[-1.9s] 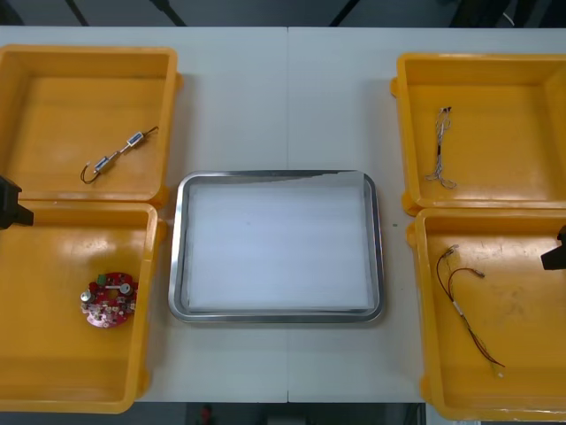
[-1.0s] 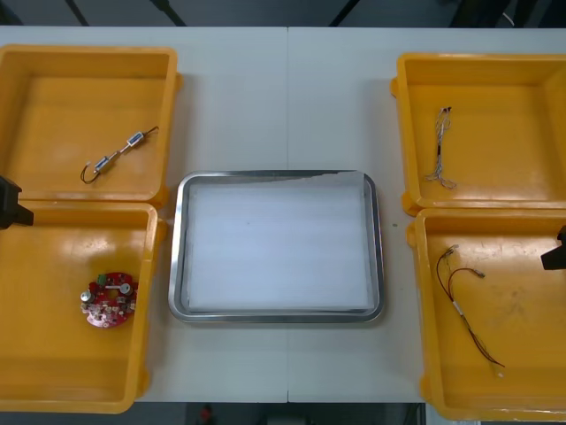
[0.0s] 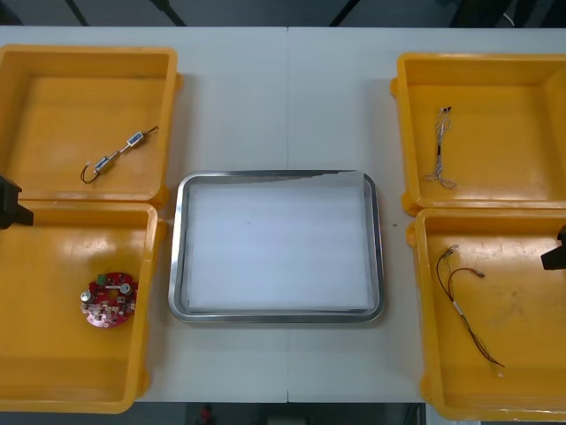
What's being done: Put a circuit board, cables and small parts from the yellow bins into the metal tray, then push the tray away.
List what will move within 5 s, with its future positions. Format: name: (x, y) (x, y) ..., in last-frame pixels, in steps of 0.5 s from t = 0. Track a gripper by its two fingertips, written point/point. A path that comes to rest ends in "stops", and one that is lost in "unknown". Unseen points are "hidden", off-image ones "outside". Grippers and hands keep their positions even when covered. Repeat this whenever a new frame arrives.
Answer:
left gripper: (33, 219)/(5, 225) (33, 219)/(5, 225) (33, 219)/(5, 225) (33, 222)/(6, 228) (34, 236)/(7, 242) (34, 242)/(8, 248) (46, 253)/(19, 259) (64, 265)/(38, 272) (72, 278)/(47, 287) (80, 291)/(56, 299) (91, 294)/(67, 303)
right gripper: (542, 263)/(564, 270) (542, 263)/(564, 270) (542, 263)/(564, 270) (542, 263)/(564, 270) (541, 266)/(564, 274) (538, 283)/(563, 294) (510, 301)/(529, 316) (479, 312)/(495, 328) (459, 321)/(474, 336) (450, 322)/(463, 338) (445, 316)/(457, 332)

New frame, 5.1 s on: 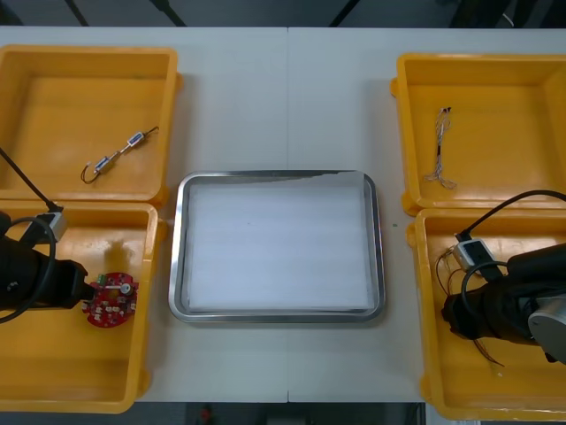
round red circuit board: (109, 300) (109, 300) (109, 300) (109, 300) (109, 300) (107, 300) (95, 294) (75, 262) (81, 227) (136, 214) (188, 233)
red, black and yellow cable: (463, 305) (465, 307) (481, 297) (503, 292) (516, 273) (513, 256) stops
left gripper: (94, 294)/(69, 304) (96, 294)/(71, 304) (96, 297)/(72, 308) (97, 298)/(73, 310) (98, 299)/(79, 309) (94, 301)/(84, 307) (80, 295)/(74, 299) (58, 262)/(51, 266) (62, 226)/(55, 230) (117, 215)/(110, 218) (170, 235)/(163, 238)
right gripper: (444, 314)/(455, 330) (453, 314)/(458, 321) (474, 300)/(477, 305) (498, 287)/(502, 292) (514, 266)/(517, 270) (512, 250)/(515, 255) stops

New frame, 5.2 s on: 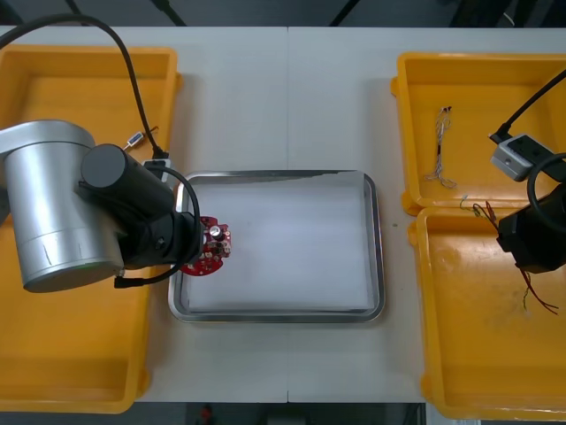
round red circuit board: (203, 246) (215, 257) (221, 267) stops
red, black and yellow cable: (511, 252) (511, 252) (511, 252) (511, 252) (512, 253) (493, 251) (461, 249) (383, 258) hidden hidden hidden
left gripper: (186, 248)/(179, 251) (199, 259)/(192, 262) (205, 269)/(199, 272) (210, 269)/(193, 280) (211, 253)/(183, 268) (166, 216)/(130, 228) (109, 176)/(66, 182) (65, 137)/(24, 142) (53, 112)/(15, 117) (78, 118)/(47, 120) (104, 141)/(79, 141)
right gripper: (509, 247)/(513, 251) (509, 247)/(513, 251) (509, 247)/(513, 251) (509, 247)/(513, 251) (510, 248)/(514, 252) (492, 249)/(495, 254) (459, 250)/(461, 255) (385, 262)/(386, 267) (341, 280)/(342, 285) (322, 289)/(323, 295) (316, 286)/(319, 299)

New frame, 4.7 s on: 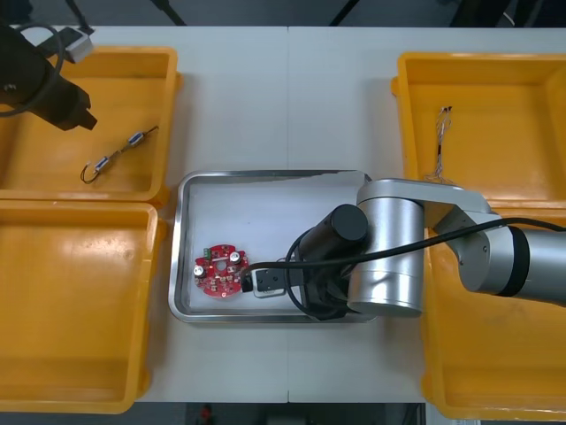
small silver motor with wires: (100, 166) (100, 166) hidden hidden (100, 166) (97, 165) (91, 156) (71, 144) (52, 132) (72, 130) (108, 151)
left gripper: (93, 126)/(65, 126) (111, 151)/(88, 150) (119, 168)/(97, 169) (119, 180)/(98, 184) (108, 169)/(96, 166) (102, 166)/(96, 161) (95, 156)/(89, 152) (75, 142)/(67, 142) (54, 128)/(46, 131) (74, 126)/(66, 131) (112, 147)/(102, 155)
right gripper: (316, 290)/(317, 296) (316, 283)/(320, 301) (338, 256)/(349, 274) (372, 216)/(395, 226) (428, 170)/(457, 174) (467, 150)/(506, 158) (475, 140)/(512, 145) (454, 148)/(489, 152) (433, 156)/(465, 159) (427, 159)/(457, 162) (435, 158)/(445, 159)

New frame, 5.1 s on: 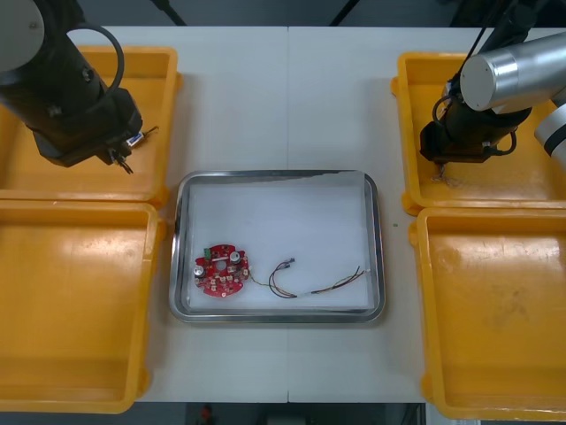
small silver motor with wires: (116, 157) (161, 176) (203, 195) (216, 207) (220, 216) stops
thin blue and white cable: (441, 149) (462, 140) (483, 129) (477, 112) (481, 101) (489, 124) (489, 124) (442, 146) (395, 169) (348, 191) (320, 203)
left gripper: (119, 152)/(110, 160) (164, 171)/(155, 178) (206, 189)/(198, 196) (218, 203)/(210, 208) (222, 212)/(215, 217) (232, 210)/(210, 223) (223, 194)/(194, 215) (175, 166)/(144, 179) (127, 138)/(95, 144) (80, 111)/(45, 108) (89, 125)/(61, 121)
right gripper: (437, 158)/(442, 158) (460, 145)/(465, 146) (482, 133)/(487, 134) (477, 116)/(482, 116) (485, 110)/(490, 111) (497, 138)/(501, 141) (497, 138)/(501, 141) (452, 159)/(456, 162) (407, 179)/(410, 184) (363, 200)/(364, 205) (341, 200)/(342, 205)

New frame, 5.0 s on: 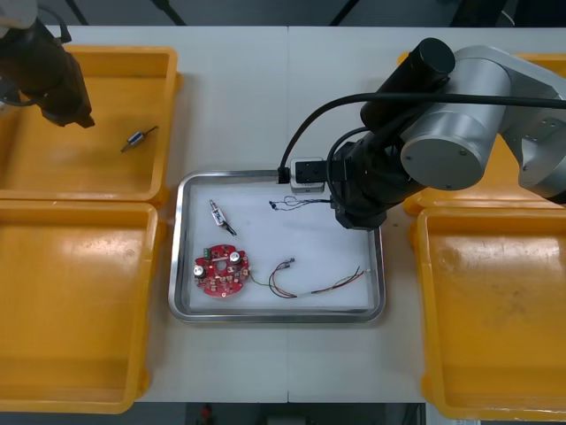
small silver motor with wires: (137, 138) (137, 138) (137, 138) (137, 139) (118, 140) (87, 132) (85, 111) (106, 121) (147, 153) (203, 193) (232, 215)
thin blue and white cable: (320, 203) (314, 206) (308, 213) stops
left gripper: (89, 125)/(61, 121) (132, 144)/(108, 142) (142, 151)/(121, 151) (141, 145)/(127, 149) (120, 141)/(112, 146) (92, 131)/(83, 137) (91, 108)/(81, 114) (113, 116)/(103, 123) (155, 148)/(144, 155) (211, 187)/(202, 193) (241, 208)/(232, 213)
right gripper: (341, 200)/(342, 205) (334, 204)/(335, 209) (329, 205)/(327, 219) (341, 191)/(334, 217) (381, 173)/(391, 187) (437, 162)/(471, 160) (487, 152)/(527, 153) (518, 166)/(556, 169) (534, 194)/(564, 198) (544, 213)/(564, 218) (547, 220)/(564, 226)

